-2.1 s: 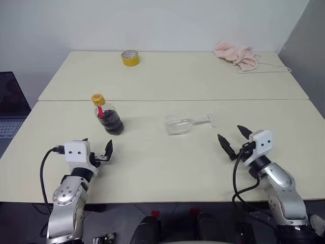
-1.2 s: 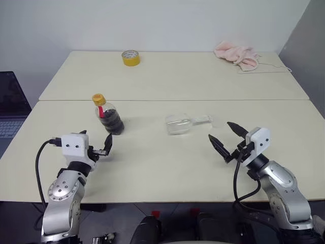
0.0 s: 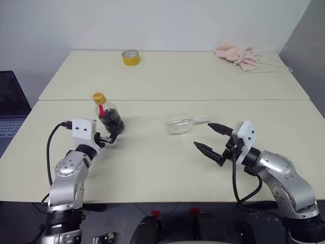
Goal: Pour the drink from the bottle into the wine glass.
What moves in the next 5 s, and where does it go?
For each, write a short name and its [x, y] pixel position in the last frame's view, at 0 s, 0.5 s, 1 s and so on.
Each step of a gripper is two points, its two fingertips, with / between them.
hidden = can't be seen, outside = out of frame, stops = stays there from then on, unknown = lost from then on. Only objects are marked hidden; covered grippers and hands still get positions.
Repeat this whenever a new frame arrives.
bottle of dark drink: [109, 117] [109, 117] [114, 115] [122, 113] [136, 112] [147, 115] [152, 117] [153, 120] [153, 123] stops
yellow bottle cap: [99, 99] [99, 99] [105, 97] [116, 94] [134, 94] [147, 96] [152, 97] [152, 100] [151, 104] [149, 105] [149, 105]
left gripper: [95, 124]/[119, 127] [100, 119]/[123, 121] [107, 116]/[128, 118] [115, 114]/[134, 117] [129, 113]/[146, 117] [141, 114]/[155, 119] [147, 115]/[161, 121] [147, 116]/[161, 123] [147, 118]/[161, 124] stops
right gripper: [193, 141]/[207, 124] [190, 143]/[203, 124] [187, 137]/[201, 118] [184, 128]/[198, 109] [169, 114]/[185, 95] [142, 103]/[160, 87] [137, 101]/[154, 86] [139, 104]/[150, 92] [142, 107]/[146, 98] [141, 110]/[146, 97] [143, 116]/[152, 98]

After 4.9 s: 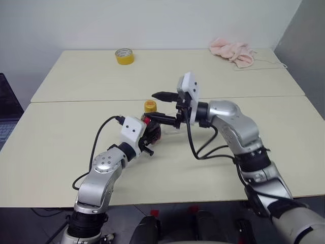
bottle of dark drink: [151, 125] [149, 122] [148, 119] [147, 119] [147, 119] [142, 120] [142, 121] [144, 122] stops
yellow bottle cap: [150, 106] [148, 103] [146, 101] [146, 101] [146, 101] [140, 102] [139, 102] [142, 104] stops
left gripper: [145, 119]/[159, 126] [143, 117]/[158, 124] [142, 115]/[156, 121] [141, 115]/[155, 121] [141, 115]/[155, 121] [136, 118]/[150, 123] [135, 118]/[150, 124] [138, 119]/[152, 125] stops
right gripper: [144, 114]/[151, 96] [141, 110]/[154, 94] [139, 103]/[155, 90] [138, 103]/[151, 93] [139, 103]/[148, 96] [134, 105]/[139, 96] [131, 107]/[139, 95] [130, 111]/[143, 95] [132, 110]/[149, 94] [137, 106]/[154, 92] [139, 105]/[156, 90]

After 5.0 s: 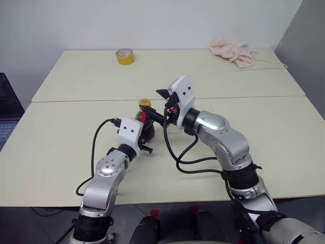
yellow bottle cap: [145, 104] [152, 106] [146, 103] [146, 103] stops
right gripper: [139, 105]/[156, 90] [147, 106]/[162, 90] [162, 105]/[177, 91] [137, 106]/[153, 91] [138, 103]/[153, 89] [149, 106]/[164, 93] [156, 108]/[171, 95] [136, 105]/[152, 91] [142, 104]/[158, 91] [150, 107]/[164, 94] [149, 109]/[164, 97]

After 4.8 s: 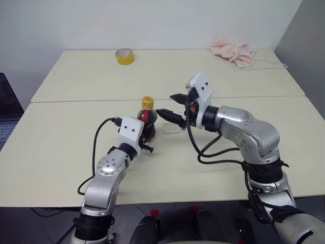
bottle of dark drink: [147, 120] [147, 120] [147, 120] [147, 119] [145, 119] [146, 119] [147, 121] [148, 120] [148, 119] [147, 118] [134, 110]
yellow bottle cap: [148, 102] [148, 101] [148, 100] [147, 100] [145, 98] [142, 95] [171, 93] [216, 125] [234, 148] [233, 149] hidden
left gripper: [140, 118]/[154, 124] [140, 118]/[154, 123] [140, 118]/[154, 123] [140, 117]/[154, 123] [138, 117]/[153, 122] [139, 117]/[153, 122] [140, 118]/[154, 123] [141, 118]/[156, 123] [141, 117]/[157, 123] [140, 116]/[156, 121] [126, 111]/[143, 114]
right gripper: [155, 110]/[170, 97] [140, 107]/[156, 97] [140, 104]/[151, 95] [139, 100]/[147, 94] [136, 98]/[144, 92] [134, 93]/[141, 89] [163, 93]/[170, 87] [209, 125]/[217, 120] [226, 147]/[236, 144] [220, 158]/[237, 147] [183, 139]/[196, 119]

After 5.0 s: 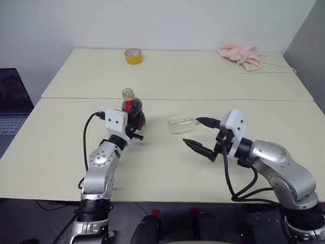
bottle of dark drink: [134, 110] [128, 110] [126, 109] stops
clear wine glass: [188, 123] [188, 123] [188, 123] [188, 123] [188, 123] [188, 123] [188, 123] [187, 119] [187, 107] [172, 107] [159, 116]
left gripper: [126, 111]/[143, 114] [121, 110]/[137, 112] [117, 112]/[137, 114] [113, 119]/[135, 122] [122, 126]/[143, 135] [140, 126]/[158, 142] [150, 127]/[166, 145] [153, 127]/[169, 145] [145, 128]/[162, 144] [134, 135]/[151, 151] [128, 140]/[144, 156]
right gripper: [183, 139]/[196, 119] [168, 136]/[180, 115] [161, 134]/[173, 113] [166, 138]/[177, 116] [186, 139]/[199, 119] [199, 133]/[210, 113] [198, 128]/[206, 107] [197, 121]/[200, 109] [195, 112]/[197, 106] [176, 118]/[181, 114] [159, 129]/[167, 126]

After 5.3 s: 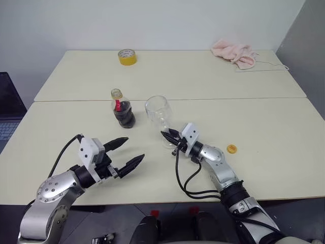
clear wine glass: [161, 120] [165, 121] [171, 121] [174, 120] stops
left gripper: [128, 138]/[145, 154] [132, 138]/[147, 154] [133, 138]/[149, 155] [134, 138]/[149, 155] [133, 137]/[149, 153] [119, 134]/[138, 148] [109, 127]/[129, 137] [109, 117]/[130, 125] [117, 112]/[138, 118] [120, 108]/[140, 113] [120, 110]/[135, 114]
right gripper: [160, 131]/[168, 128] [160, 134]/[172, 125] [159, 136]/[175, 122] [161, 135]/[176, 121] [172, 146]/[185, 130] [188, 156]/[199, 134] [194, 157]/[203, 130] [193, 157]/[201, 129] [191, 154]/[199, 125] [189, 153]/[198, 124] [188, 149]/[198, 120]

